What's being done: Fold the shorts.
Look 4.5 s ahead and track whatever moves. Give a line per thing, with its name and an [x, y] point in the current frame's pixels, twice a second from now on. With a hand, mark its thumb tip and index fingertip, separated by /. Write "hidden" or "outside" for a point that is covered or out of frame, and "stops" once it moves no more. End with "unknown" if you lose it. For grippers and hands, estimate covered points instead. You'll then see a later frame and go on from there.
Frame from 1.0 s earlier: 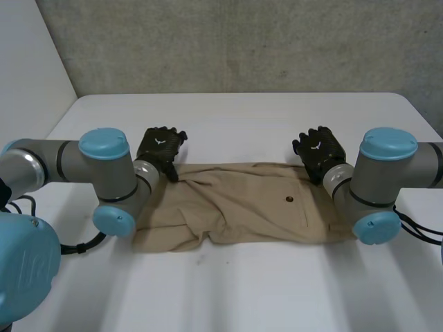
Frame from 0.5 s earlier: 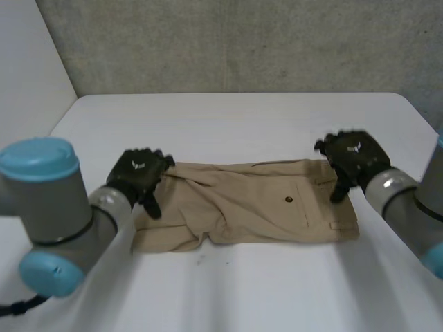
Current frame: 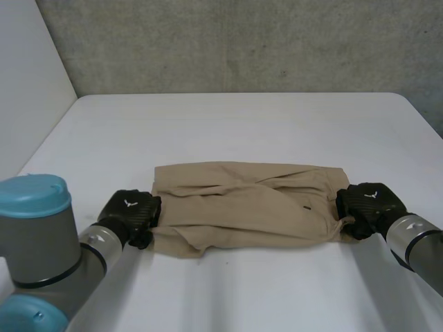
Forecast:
khaki shorts: [250, 206] [240, 218] [238, 219] [237, 218] [235, 218] [244, 219] [269, 223] [230, 221] [225, 232] [221, 242]
left black robot hand: [147, 242]/[157, 221] [136, 262]/[150, 229] [144, 216]/[157, 172] [167, 203]/[179, 165] [166, 171]/[170, 135] [157, 194]/[166, 152] [139, 228]/[153, 165] [135, 221]/[145, 150] [161, 244]/[167, 176] [188, 266]/[188, 202]
right black robot hand: [347, 230]/[341, 218] [349, 234]/[343, 222] [348, 238]/[342, 226] [347, 241]/[341, 229] [348, 242]/[341, 231] [361, 239]/[354, 228] [364, 236]/[354, 224] [192, 264]/[170, 244] [229, 258]/[208, 220] [266, 251]/[246, 195]

